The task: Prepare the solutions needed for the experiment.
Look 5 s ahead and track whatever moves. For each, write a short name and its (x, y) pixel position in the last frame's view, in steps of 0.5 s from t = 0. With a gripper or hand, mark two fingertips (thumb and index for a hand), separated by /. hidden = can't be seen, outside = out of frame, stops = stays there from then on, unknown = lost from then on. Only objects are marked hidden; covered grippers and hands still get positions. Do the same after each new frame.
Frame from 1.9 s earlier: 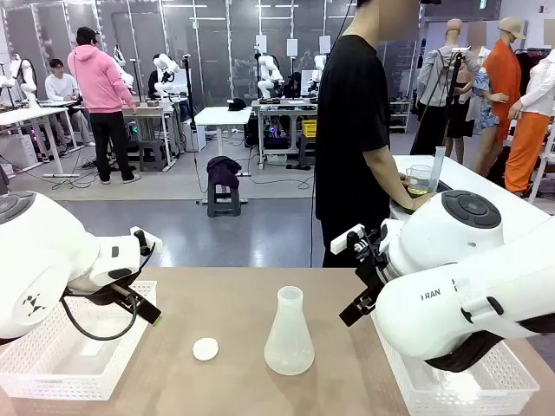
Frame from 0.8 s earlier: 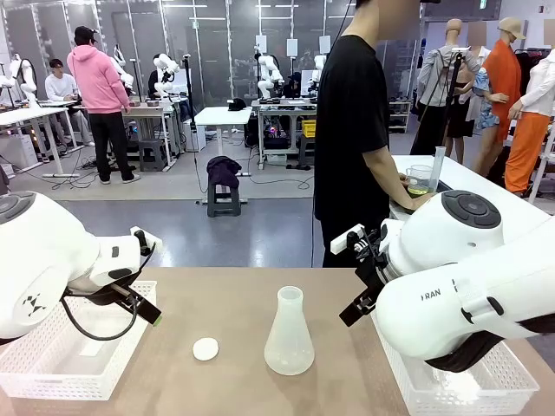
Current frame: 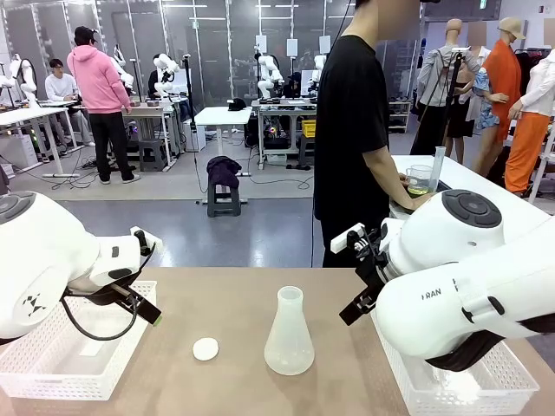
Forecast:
plastic graduated cylinder: (435, 173) (435, 173) (435, 173) (435, 173) (435, 173) (435, 173) (435, 172) (411, 172) (334, 175) (268, 178) (251, 190)
clear plastic beaker with handle: (419, 180) (419, 180) (419, 180) (419, 180) (419, 180) (419, 180) (420, 180) (419, 175) (372, 183) (323, 188) (307, 201)
hand on the left: (430, 194)/(436, 198) (430, 194)/(436, 198) (430, 194)/(436, 198) (430, 194)/(436, 198) (430, 194)/(436, 198) (429, 192)/(435, 198) (428, 185)/(432, 195) (413, 181)/(415, 192) (335, 186)/(338, 198) (274, 192)/(271, 203) (258, 205)/(252, 218)
hand on the right: (408, 178)/(408, 184) (408, 178)/(408, 184) (408, 178)/(408, 184) (408, 178)/(408, 184) (408, 177)/(408, 183) (408, 172)/(409, 178) (408, 169)/(411, 173) (405, 164)/(412, 166) (367, 168)/(380, 169) (327, 172)/(337, 176) (316, 185)/(327, 192)
robot's left gripper: (157, 322)/(129, 303) (148, 295)/(118, 283) (137, 264)/(118, 275) (143, 233)/(145, 261) (154, 222)/(164, 259) (159, 220)/(168, 259) stops
robot's right gripper: (374, 298)/(345, 320) (385, 272)/(351, 288) (397, 275)/(361, 271) (378, 276)/(353, 244) (375, 272)/(359, 232) (371, 271)/(357, 230) (375, 273)/(360, 233) (411, 275)/(387, 263) (441, 261)/(429, 276) (445, 256)/(436, 275) (445, 263)/(438, 282)

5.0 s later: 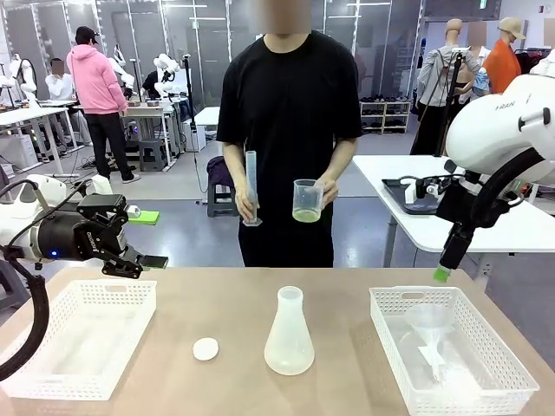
translucent plastic funnel: (432, 333) (432, 333) (432, 333) (432, 333) (432, 333) (432, 333) (432, 333) (432, 333) (428, 330) (423, 302) (425, 255)
plastic graduated cylinder: (251, 190) (250, 215) (231, 223) (218, 227) (210, 231) (208, 231) (206, 231) (219, 233) (227, 231) (231, 234) (234, 235)
clear plastic beaker with handle: (307, 201) (318, 231) (307, 241) (295, 240) (294, 237) (294, 237) (290, 241) (292, 243) (296, 244) (302, 244) (305, 244)
hand on the left: (258, 205)/(252, 218) (258, 233)/(250, 249) (239, 241)/(231, 257) (228, 245)/(220, 261) (222, 249)/(216, 264) (220, 249)/(214, 265) (219, 249)/(213, 265) (232, 250)/(225, 267) (238, 243)/(232, 266) (244, 243)/(238, 268) (245, 242)/(240, 268)
hand on the right: (316, 185)/(327, 192) (329, 211)/(337, 221) (316, 219)/(327, 226) (302, 219)/(315, 223) (297, 216)/(310, 219) (296, 215)/(310, 218) (291, 219)/(305, 223) (295, 223)/(310, 225) (298, 224)/(314, 225) (304, 224)/(319, 225) (307, 223)/(322, 225)
robot's right gripper: (445, 263)/(438, 282) (443, 282)/(451, 299) (441, 287)/(451, 304) (435, 293)/(447, 309) (430, 305)/(444, 317) (426, 313)/(443, 321) (427, 323)/(438, 327) (430, 328)/(433, 329) (432, 328)/(433, 328) (426, 302)/(426, 302) (428, 255)/(428, 256)

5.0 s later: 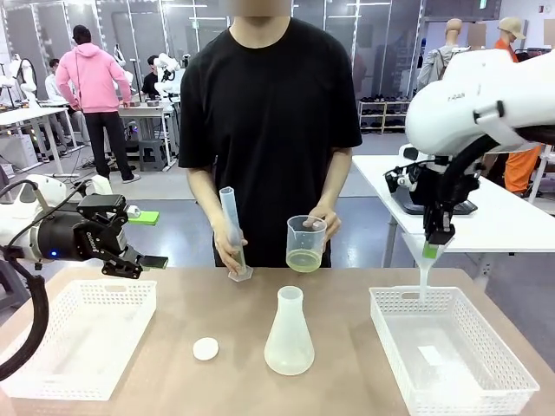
translucent plastic funnel: (425, 255) (430, 244) (423, 238) (377, 223) (303, 215) (282, 219) (278, 220) (281, 222) (285, 234) (287, 248) (288, 263)
robot's right gripper: (428, 255)/(428, 256) (434, 247)/(434, 248) (433, 247)/(434, 247) (381, 226)/(381, 227) (318, 221)/(319, 222) (291, 229)/(292, 231) (290, 229)/(291, 230) (294, 232)/(294, 233) (297, 243)/(298, 244) (299, 259)/(300, 260) (300, 274)/(300, 275)

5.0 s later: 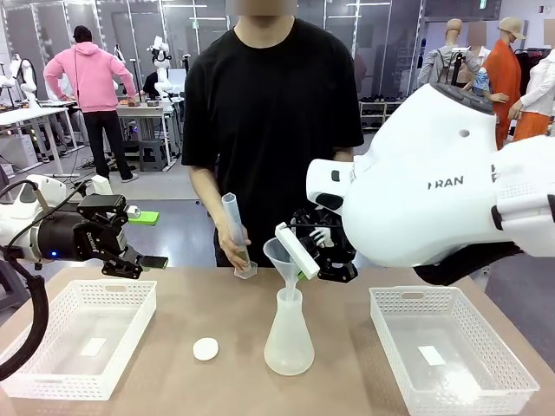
translucent plastic funnel: (288, 263) (288, 276) (289, 283) stops
robot's right gripper: (300, 274)/(300, 275) (299, 286)/(299, 287) (296, 294)/(301, 300) (295, 294)/(302, 303) (295, 294)/(302, 303) (295, 294)/(302, 303) (294, 275)/(301, 284) (295, 264)/(303, 274) (304, 241)/(313, 251) (359, 233)/(367, 244) (366, 240)/(374, 251)

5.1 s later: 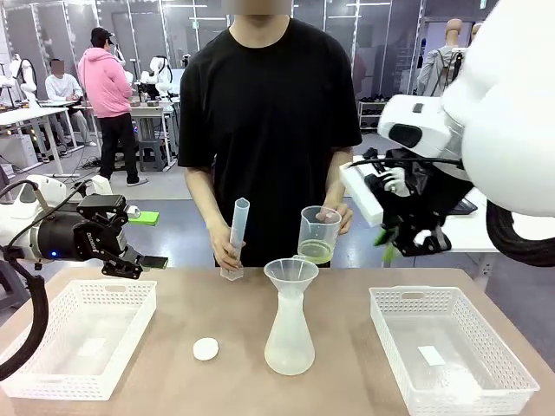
plastic graduated cylinder: (237, 239) (231, 240) (228, 234) (233, 239) (235, 239) (234, 237) (233, 235) (233, 233) (233, 229) (232, 225) (233, 218)
clear plastic beaker with handle: (318, 235) (317, 235) (326, 228) (332, 235) (332, 237) (331, 239) (331, 239) (331, 238) (330, 236) (327, 233) (323, 233)
hand on the left: (244, 244)/(238, 265) (238, 239)/(232, 262) (228, 230)/(224, 254) (227, 231)/(222, 248) (229, 229)/(225, 246) (229, 227)/(225, 244) (230, 225)/(226, 242) (231, 222)/(227, 241) (232, 218)/(228, 238) (232, 214)/(227, 235) (237, 208)/(229, 229)
hand on the right: (321, 215)/(336, 218) (323, 216)/(337, 218) (331, 208)/(348, 212) (337, 210)/(354, 216) (339, 209)/(353, 229) (334, 210)/(349, 234) (328, 212)/(344, 233) (323, 211)/(340, 230) (317, 209)/(335, 227) (306, 207)/(324, 224) (296, 208)/(312, 222)
robot's right gripper: (382, 248)/(388, 260) (435, 289)/(434, 299) (433, 294)/(431, 303) (425, 276)/(418, 275) (413, 234)/(409, 226) (410, 279)/(404, 258) (433, 298)/(430, 267) (436, 301)/(433, 266) stops

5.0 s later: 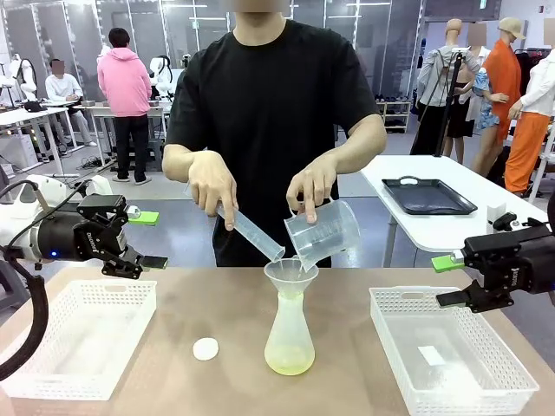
plastic graduated cylinder: (233, 218) (231, 221) (228, 225) (228, 227) (230, 226) (232, 225) (269, 237) (329, 257) (389, 278) (400, 284) (400, 284)
clear plastic beaker with handle: (323, 233) (328, 226) (333, 219) (332, 220) (329, 225) (325, 230) (349, 249) (391, 277) (434, 305) (441, 310) (441, 310)
hand on the left: (237, 208)/(229, 229) (232, 212)/(229, 236) (227, 217)/(228, 243) (227, 220)/(230, 246) (231, 223)/(235, 248) (234, 226)/(239, 249) (272, 240)/(274, 261) (332, 261)/(331, 281) (392, 283)/(388, 300) (333, 247)/(328, 259) (228, 257)/(223, 268)
hand on the right: (296, 208)/(312, 222) (315, 202)/(331, 211) (334, 195)/(350, 200) (338, 196)/(353, 199) (332, 201)/(346, 205) (325, 206)/(339, 210) (348, 223)/(363, 228) (390, 249)/(406, 254) (432, 274)/(450, 280) (420, 254)/(432, 262) (341, 258)/(347, 266)
robot's right gripper: (436, 301)/(432, 266) (436, 301)/(432, 266) (436, 301)/(432, 266) (436, 301)/(432, 266) (436, 301)/(432, 266) (436, 301)/(432, 266) (430, 292)/(424, 261) (396, 257)/(379, 250) (377, 246)/(359, 252) stops

